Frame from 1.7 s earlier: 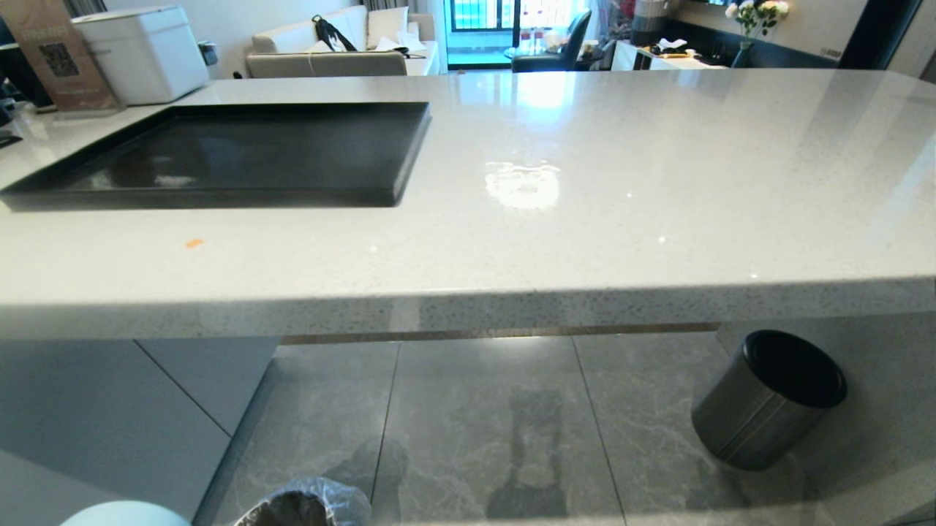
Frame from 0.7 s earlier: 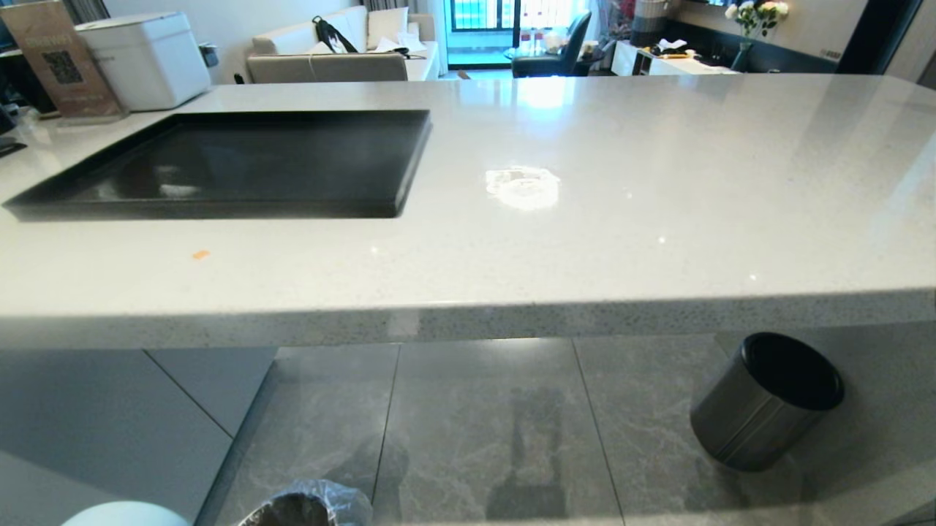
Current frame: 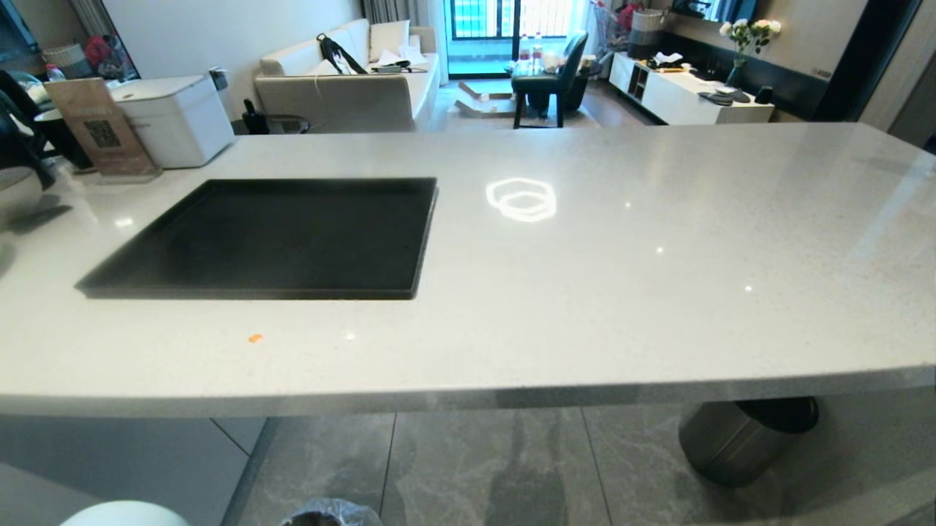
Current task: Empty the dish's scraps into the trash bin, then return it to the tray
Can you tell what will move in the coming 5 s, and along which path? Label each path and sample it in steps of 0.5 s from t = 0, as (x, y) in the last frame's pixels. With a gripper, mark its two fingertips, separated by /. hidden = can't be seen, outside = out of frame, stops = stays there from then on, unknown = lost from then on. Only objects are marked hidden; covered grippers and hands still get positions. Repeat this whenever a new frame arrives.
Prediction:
light blue bowl: (126, 517) (126, 517) (126, 517) (126, 517) (126, 517) (126, 517) (126, 517) (123, 517) (108, 509) (142, 401) (235, 288)
robot's left gripper: outside outside outside outside outside outside outside outside outside (83, 392)/(87, 392) (221, 241)/(224, 242)

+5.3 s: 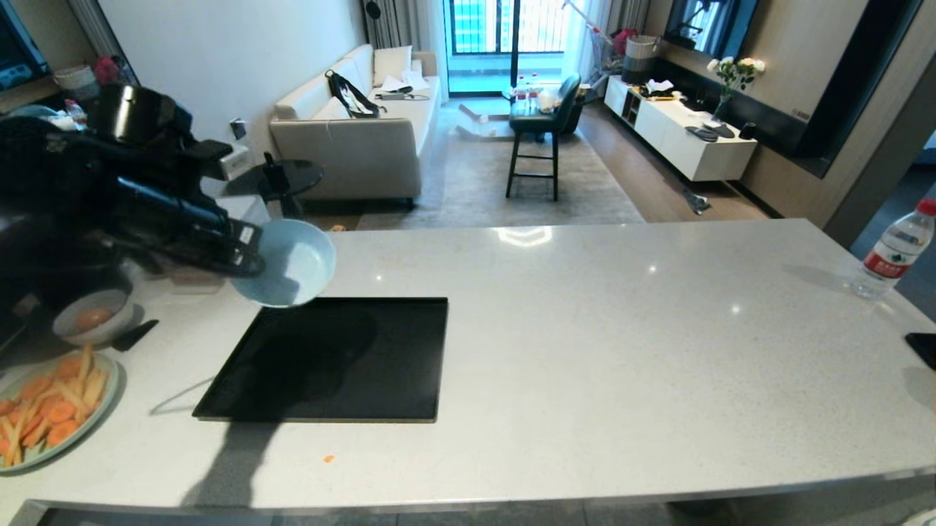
light blue bowl: (282, 263) (290, 318) (293, 334) (297, 340) (301, 348) stops
robot's left gripper: (252, 253)/(255, 253) (264, 311)/(266, 311) (271, 331)/(273, 331) (276, 338)/(278, 338) (279, 346)/(281, 346) (263, 341)/(295, 341) (229, 306)/(279, 307) (164, 328)/(212, 329) (168, 384)/(170, 384) (134, 423)/(136, 423) (85, 477)/(88, 477)

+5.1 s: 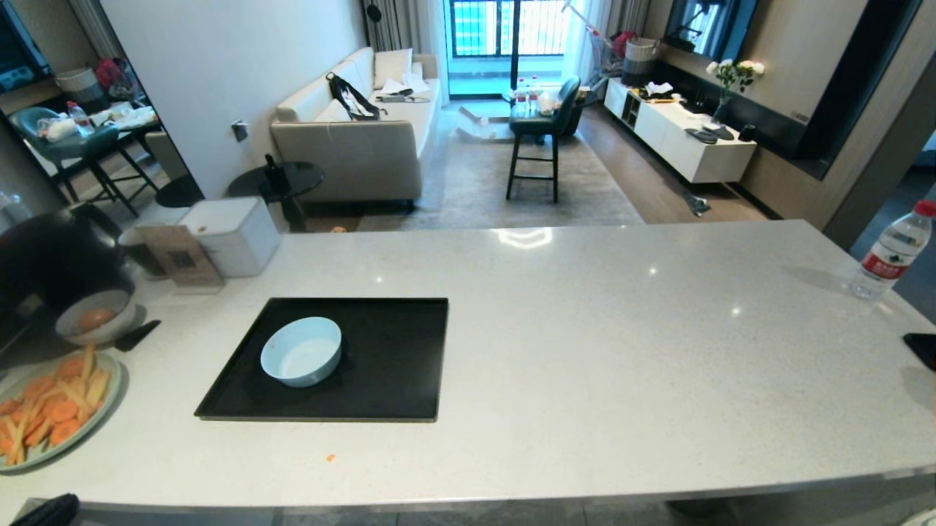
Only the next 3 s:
robot's left gripper: (77, 501)/(80, 501) outside outside outside stops

